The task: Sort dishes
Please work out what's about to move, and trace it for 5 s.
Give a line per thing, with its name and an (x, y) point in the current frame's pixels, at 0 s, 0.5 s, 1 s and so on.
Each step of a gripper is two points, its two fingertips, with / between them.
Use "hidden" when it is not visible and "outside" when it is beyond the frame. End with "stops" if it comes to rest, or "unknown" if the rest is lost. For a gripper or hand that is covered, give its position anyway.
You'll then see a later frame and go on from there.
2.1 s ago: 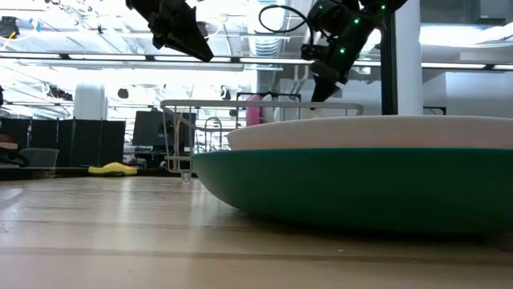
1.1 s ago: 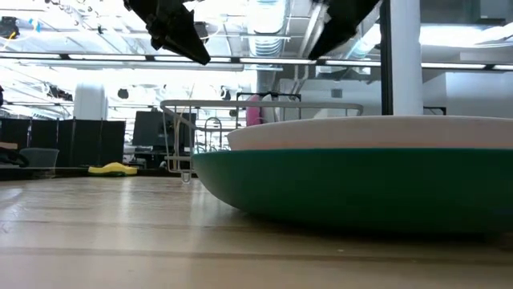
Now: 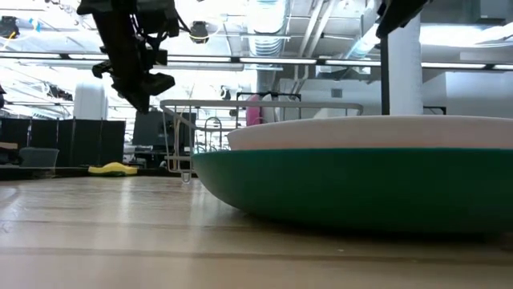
white and peach plate: (393, 157) (393, 157) (393, 157) (393, 157) (393, 157) (393, 157) (393, 157) (388, 152) (380, 144) (380, 145) (391, 155)
white wire dish rack: (262, 140) (265, 140) (280, 140) (285, 140) stops
pink plate: (256, 131) (258, 131) (270, 131) (275, 131) stops
cream plate: (273, 131) (276, 131) (288, 131) (293, 131) (293, 131) (293, 131) (293, 131) (293, 131) hidden hidden (293, 131)
left gripper: (143, 113)/(147, 112) (147, 118)/(152, 117) (176, 139)/(181, 137) (174, 134)/(179, 132) (178, 93)/(183, 91) (189, 63)/(193, 59) (189, 50)/(193, 46) (185, 41)/(189, 36) (182, 35)/(186, 31) (183, 39)/(187, 35) (189, 46)/(193, 42)
right gripper: (376, 35)/(381, 38) (372, 43)/(377, 46) (377, 47)/(381, 50) (387, 50)/(392, 52) (391, 42)/(397, 44) (406, 58)/(411, 60) (435, 97)/(442, 101) (444, 130)/(454, 134) (445, 141)/(456, 145) (436, 141)/(448, 145) (417, 145)/(428, 148)

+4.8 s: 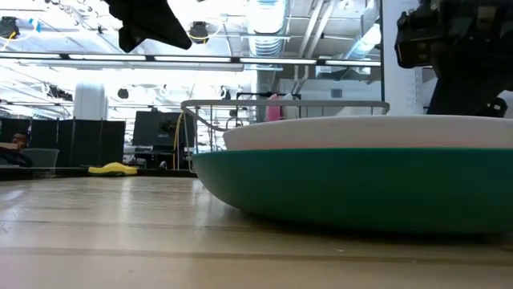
white and peach plate: (388, 155) (396, 156) (403, 157) (397, 27) (348, 8) (318, 22) (312, 33) (305, 35) (293, 35) (238, 7) (204, 4)
left gripper: (187, 49)/(191, 44) (193, 43)/(197, 38) (199, 56)/(203, 51) (204, 45)/(208, 40) (221, 16)/(224, 11) (235, 14)/(239, 2) (243, 27)/(252, 10) (245, 37)/(252, 27) (242, 36)/(244, 34) (195, 13)/(198, 10) (165, 14)/(167, 12)
right gripper: (422, 142)/(434, 146) (410, 149)/(419, 152) (392, 149)/(398, 152) (390, 16)/(396, 23) outside (335, 2)/(339, 0) (328, 6)/(332, 1) (327, 6)/(331, 2) outside outside outside

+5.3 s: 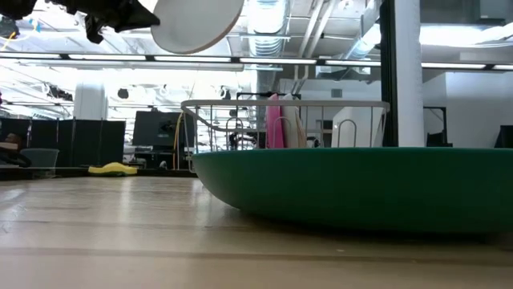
white and peach plate: (198, 9) (200, 0) (202, 0) (203, 0) (204, 0) (204, 0) (204, 1) (204, 2) (204, 5) (206, 6) (207, 2)
left gripper: (157, 23)/(159, 22) (165, 7)/(168, 6) outside outside outside outside outside outside (162, 13)/(164, 10) (164, 14)/(166, 11) (166, 8)/(168, 6)

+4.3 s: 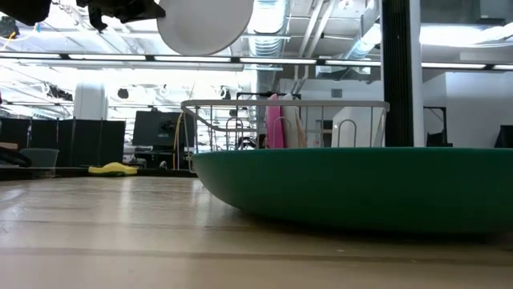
white and peach plate: (205, 8) (207, 4) (208, 0) (209, 1) (210, 1) (211, 0) (215, 0) (220, 0) (223, 9) (229, 22) (248, 20)
left gripper: (163, 16)/(165, 14) (165, 10)/(168, 8) (168, 5)/(170, 2) (168, 4)/(170, 2) outside outside outside outside outside (190, 3)/(192, 1) (205, 5)/(208, 2)

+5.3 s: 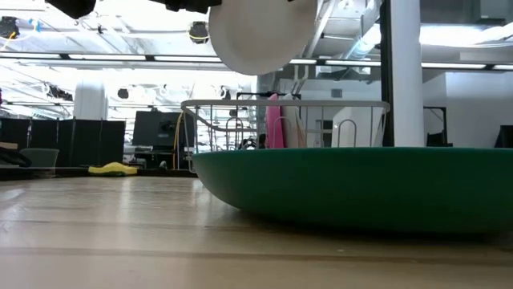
white and peach plate: (263, 18) (271, 20) (286, 16) (280, 18) (267, 58) (266, 82) (266, 107) (265, 125) (264, 131) stops
left gripper: (219, 5)/(221, 2) (223, 7)/(225, 4) (224, 11)/(222, 2) outside (175, 50)/(184, 41) (177, 69)/(187, 62) (180, 87)/(190, 82) (181, 99)/(192, 95) (181, 99)/(192, 95) (182, 100)/(193, 96) (194, 79)/(202, 72)
right gripper: (289, 1)/(294, 0) (299, 2)/(303, 0) outside (294, 0)/(301, 0) (266, 22)/(277, 25) (263, 48)/(274, 49) (260, 75)/(272, 74) (257, 91)/(270, 91) (256, 67)/(270, 77) (261, 33)/(277, 49) outside

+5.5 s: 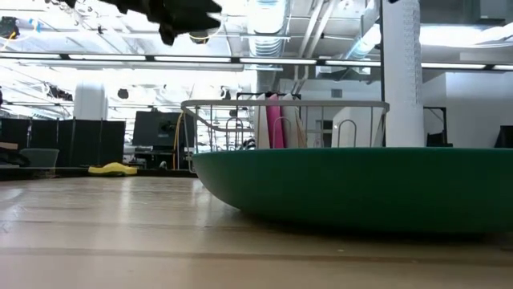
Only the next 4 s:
left gripper: (220, 25)/(221, 10) (202, 0)/(204, 0) outside (243, 43)/(250, 38) (244, 92)/(251, 88) (245, 129)/(251, 125) (244, 123)/(252, 118) (253, 95)/(261, 90) (253, 127)/(261, 122)
right gripper: (386, 0)/(393, 2) outside (442, 34)/(449, 37) (483, 63)/(493, 65) (483, 65)/(492, 67) (484, 65)/(494, 68) (484, 66)/(494, 69) (479, 69)/(489, 71) (474, 62)/(485, 64)

